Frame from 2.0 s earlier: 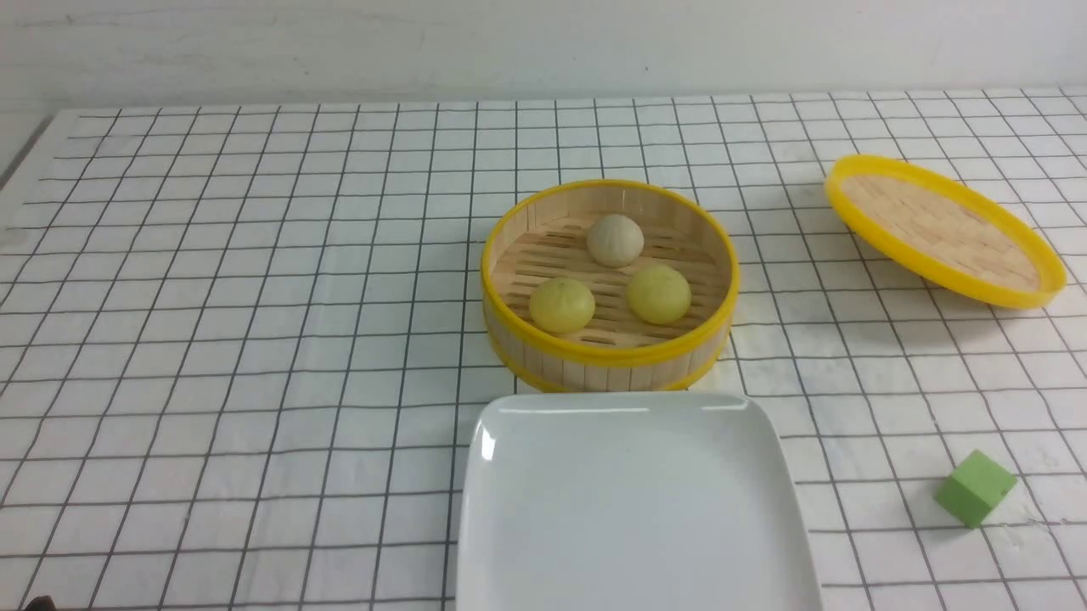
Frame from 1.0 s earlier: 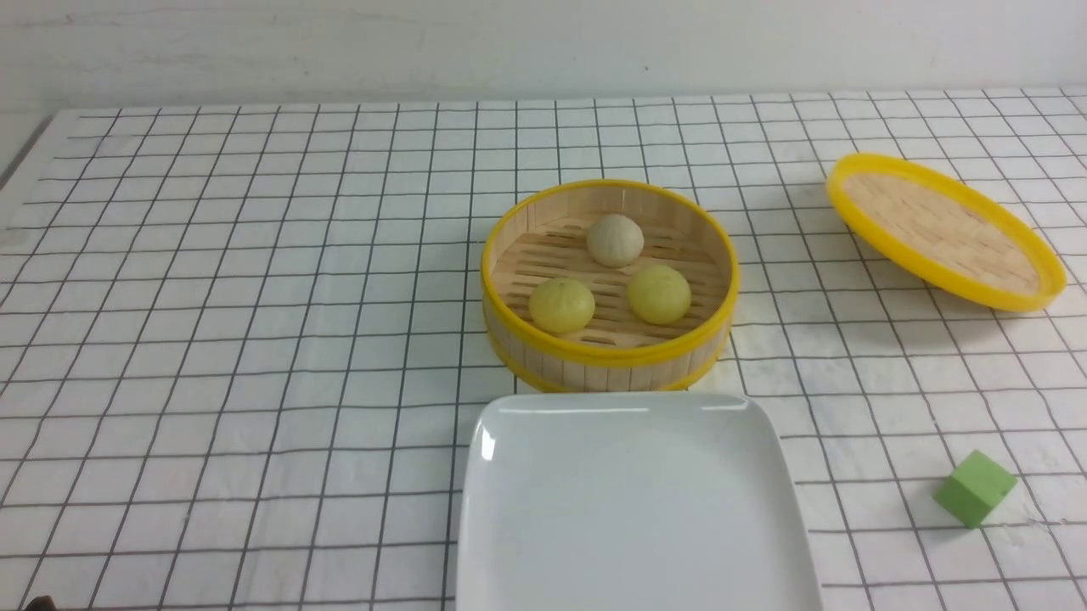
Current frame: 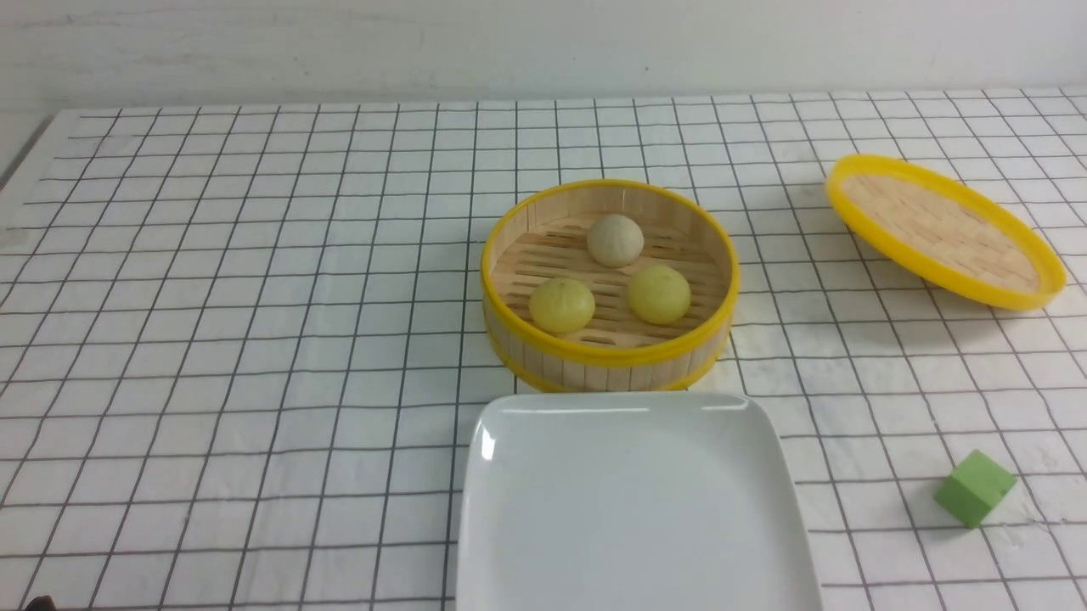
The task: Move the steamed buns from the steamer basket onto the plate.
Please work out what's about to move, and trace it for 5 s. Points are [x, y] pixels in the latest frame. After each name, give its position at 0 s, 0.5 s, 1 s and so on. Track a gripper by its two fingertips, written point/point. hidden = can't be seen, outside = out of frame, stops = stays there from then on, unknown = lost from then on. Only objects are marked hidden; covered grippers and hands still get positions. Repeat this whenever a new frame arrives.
robot's left gripper: outside outside outside outside [15, 549]/[41, 512] outside [36, 408]/[110, 403] [202, 339]/[250, 354] [230, 364]/[275, 380] [230, 373]/[275, 391] [228, 378]/[273, 396]
robot's right gripper: outside outside outside outside outside outside [1020, 170]/[1041, 155] [804, 172]/[816, 160] [690, 241]/[709, 223] [655, 290]/[674, 268] [664, 284]/[666, 282]

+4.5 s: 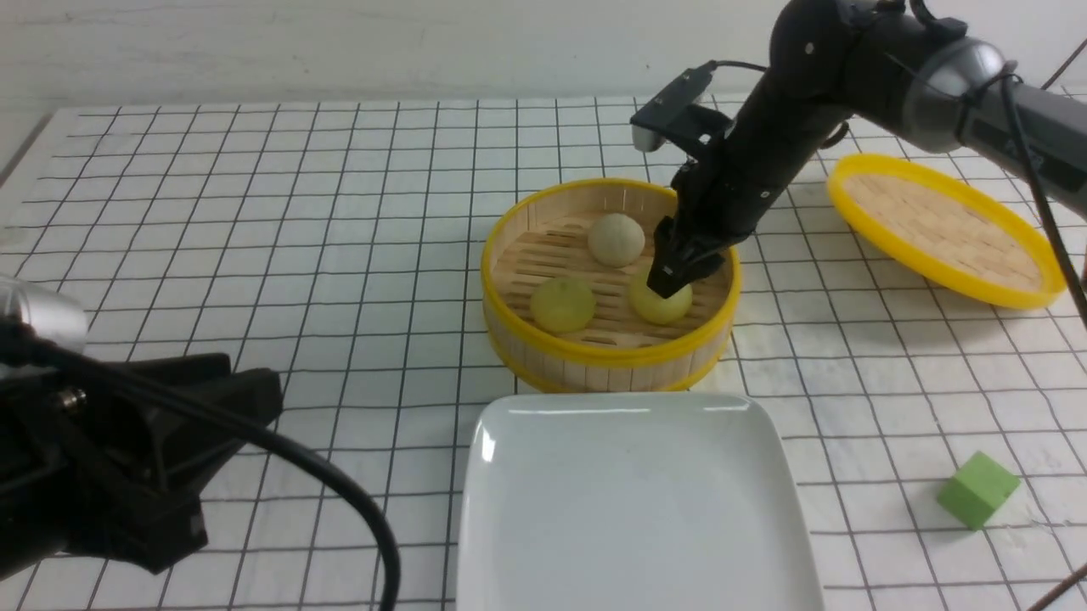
yellow steamed bun: [661, 294] [662, 290] [684, 206] [715, 287] [751, 450] [741, 453] [731, 456] stops
robot's left gripper: [230, 373]/[275, 391] [228, 378]/[273, 396] [225, 382]/[270, 401] [225, 382]/[270, 401] [229, 388]/[273, 406] [231, 391]/[275, 410] stops
robot's right gripper: [655, 290]/[674, 268] [664, 284]/[666, 282] [706, 140]/[708, 139] [700, 296]/[702, 295] [745, 438]/[747, 436] [722, 443]/[724, 441] [697, 456]/[744, 418] [680, 226]/[724, 196] [635, 171]/[673, 151] [618, 246]/[651, 226] [603, 227]/[637, 207]

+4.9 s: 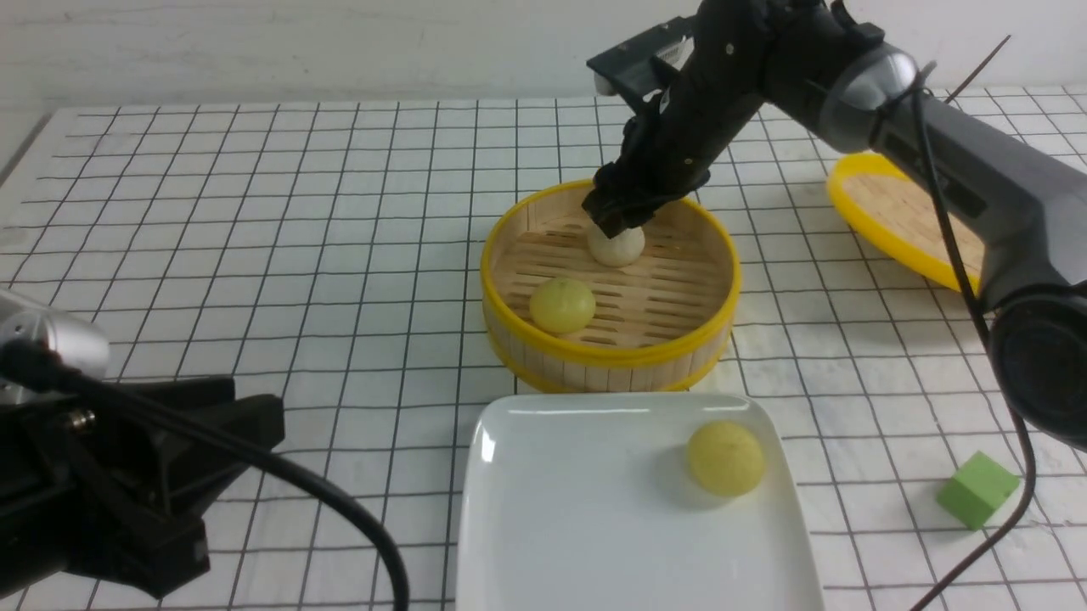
white steamed bun: [615, 239] [640, 176] [666, 112] [701, 135] [734, 243] [703, 424] [652, 445] [645, 451] [647, 460] [657, 487] [661, 487]
robot's left gripper: [234, 395]/[278, 415] [235, 399]/[279, 419] [230, 404]/[274, 425] [231, 406]/[275, 428] [256, 444]/[297, 469] [254, 444]/[295, 470] [246, 443]/[288, 468] [243, 440]/[285, 465] [242, 440]/[285, 465] [243, 439]/[285, 465] [233, 411]/[277, 433]
robot's right gripper: [605, 229]/[638, 209] [607, 248]/[633, 233] [649, 183]/[651, 182] outside [759, 263]/[762, 262] [713, 420]/[715, 418] [659, 450]/[660, 449] [647, 441]/[650, 438] [640, 455]/[663, 429] [622, 379]/[646, 350] [861, 182]/[904, 139]

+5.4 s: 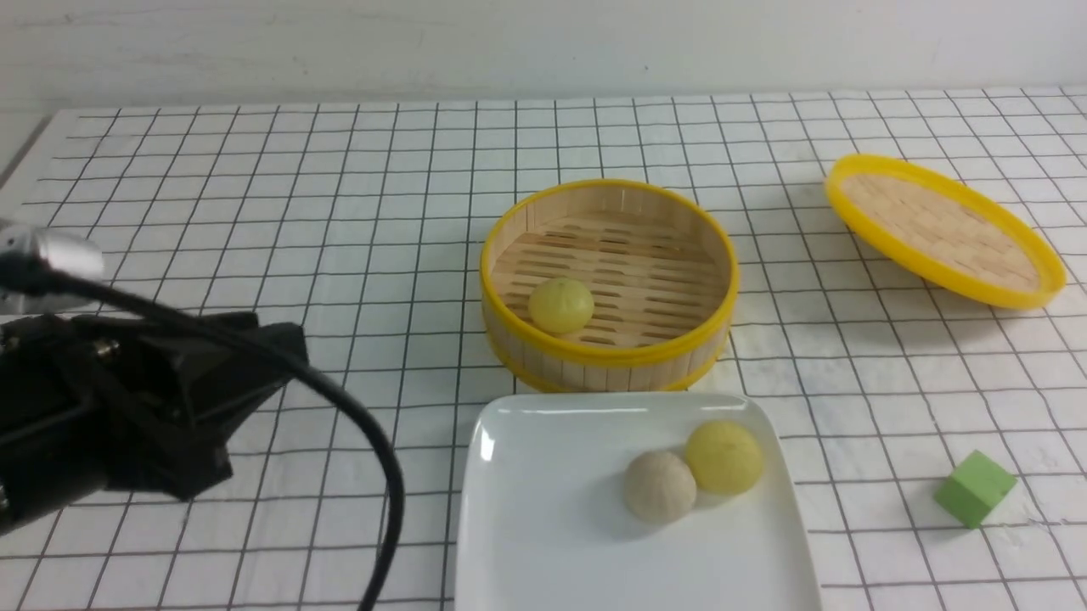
yellow steamed bun: [560, 305] [560, 305] [560, 305] [560, 305] [560, 305] [557, 305] [502, 295] [442, 285] [464, 410] [536, 468] [550, 466]
robot's left gripper: [261, 330]/[301, 344] [356, 257]/[384, 271] [464, 220]/[498, 245] [504, 240]/[539, 257] [553, 267]/[586, 285] [549, 278]/[581, 296] [568, 246]/[570, 247] [471, 201]/[474, 203] [471, 413]/[473, 415] [544, 410]/[546, 411] [552, 440]/[555, 442]

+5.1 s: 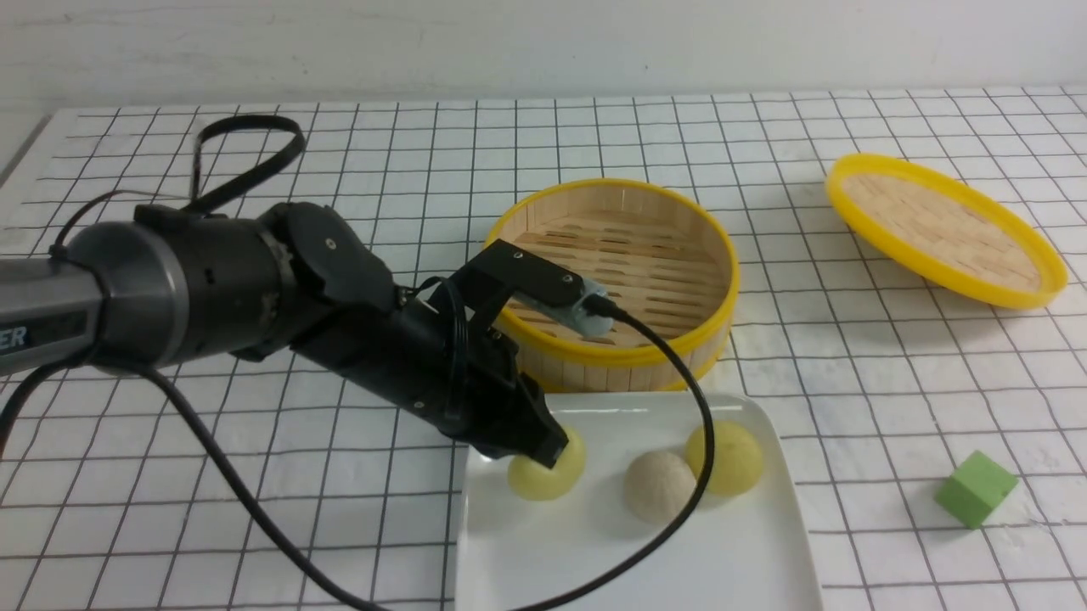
yellow steamed bun: [547, 463] [564, 521] [561, 514] stops
robot's left gripper: [552, 440]/[554, 441] [540, 442]/[571, 465] [547, 332]/[581, 369] [97, 61]/[180, 114] outside outside outside outside outside outside outside

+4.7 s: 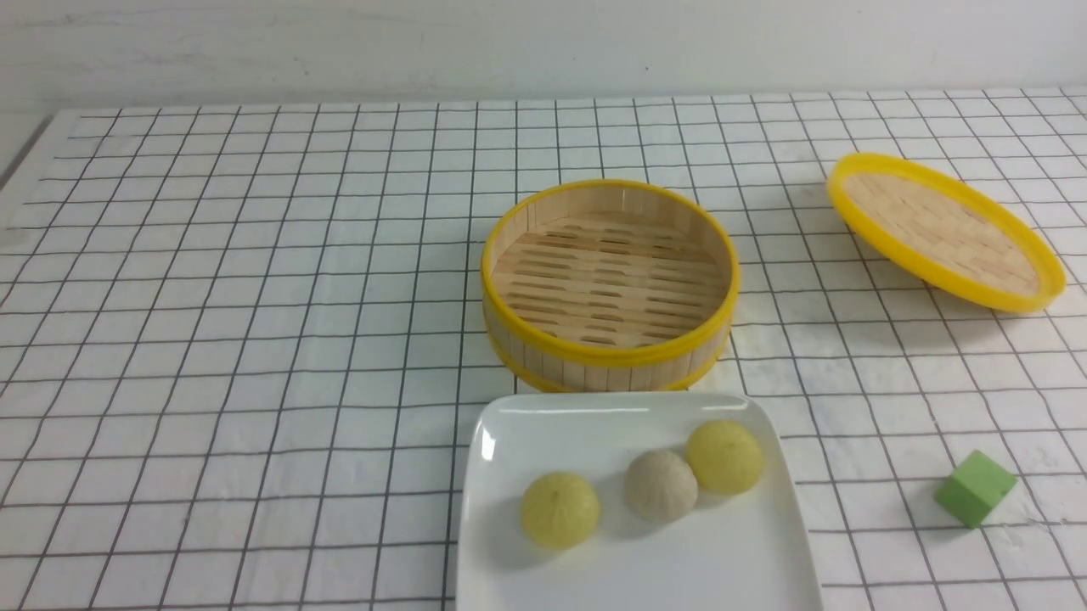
robot's left gripper: outside outside/[46, 558] [35, 573]/[110, 581] outside/[73, 586] outside/[77, 587] outside outside stops

